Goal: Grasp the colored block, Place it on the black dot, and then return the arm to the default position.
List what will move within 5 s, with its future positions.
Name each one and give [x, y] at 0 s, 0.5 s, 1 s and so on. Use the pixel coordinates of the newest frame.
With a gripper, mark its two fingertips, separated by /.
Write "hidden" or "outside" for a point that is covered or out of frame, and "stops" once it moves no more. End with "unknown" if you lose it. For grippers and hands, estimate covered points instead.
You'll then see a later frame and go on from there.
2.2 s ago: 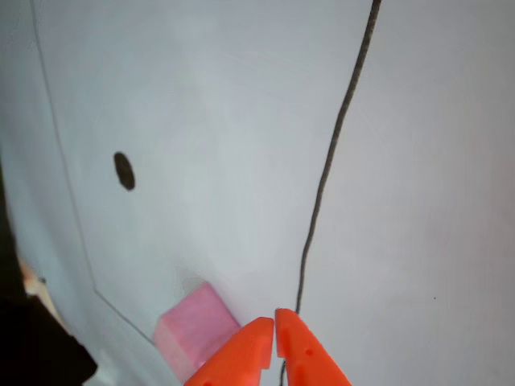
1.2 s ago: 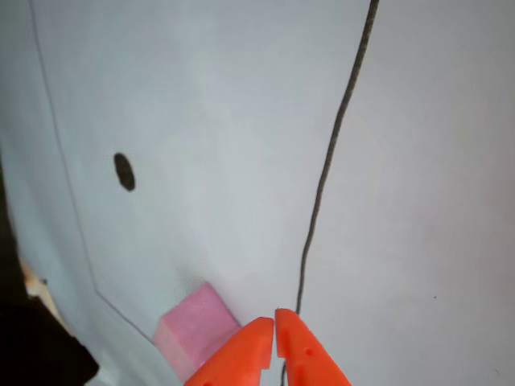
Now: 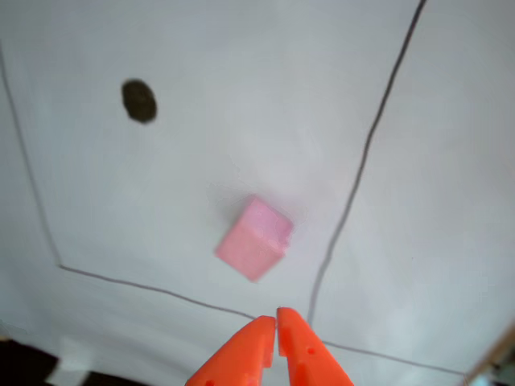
pink block: [254, 238] [199, 195] [208, 189] [224, 205] [247, 226] [268, 251] [267, 250] [261, 243] [220, 284] [202, 308] [198, 320]
orange gripper: [270, 317]/[283, 308] [271, 316]/[285, 307] [271, 315]/[285, 307] [272, 315]/[285, 306] [272, 315]/[285, 306] [192, 306]/[285, 306] [123, 313]/[284, 308] [56, 324]/[283, 310] [75, 320]/[283, 310] [90, 317]/[283, 310] [103, 315]/[283, 310]

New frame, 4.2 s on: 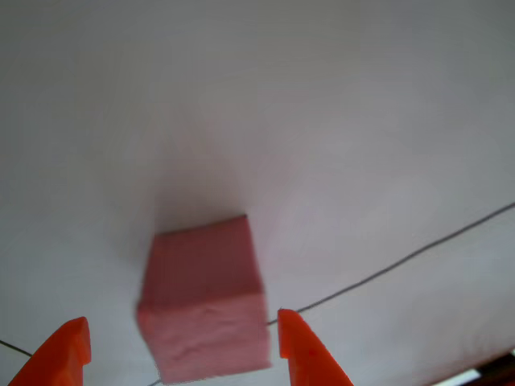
pink block: [204, 300] [201, 313] [197, 325] [213, 334] [229, 334] [239, 334] stops
orange gripper: [82, 318]/[283, 310] [95, 316]/[283, 310] [109, 314]/[283, 310] [148, 309]/[283, 310] [169, 308]/[283, 310] [181, 309]/[283, 310] stops

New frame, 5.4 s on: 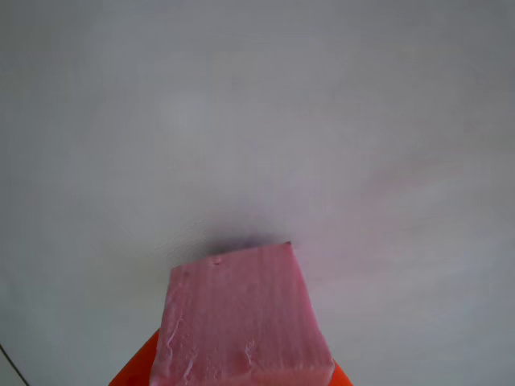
pink block: [241, 334] [241, 334] [241, 334] [241, 334] [228, 334] [204, 334] [232, 257] [260, 180] [263, 117] [212, 167] [101, 151]
orange gripper: [183, 309]/[283, 310] [183, 309]/[283, 310] [183, 309]/[284, 309] [183, 309]/[284, 309] [155, 309]/[284, 308] [109, 310]/[285, 307] [157, 311]/[284, 308] [205, 312]/[283, 308] [248, 313]/[282, 309] [266, 318]/[282, 310] [266, 317]/[282, 309]

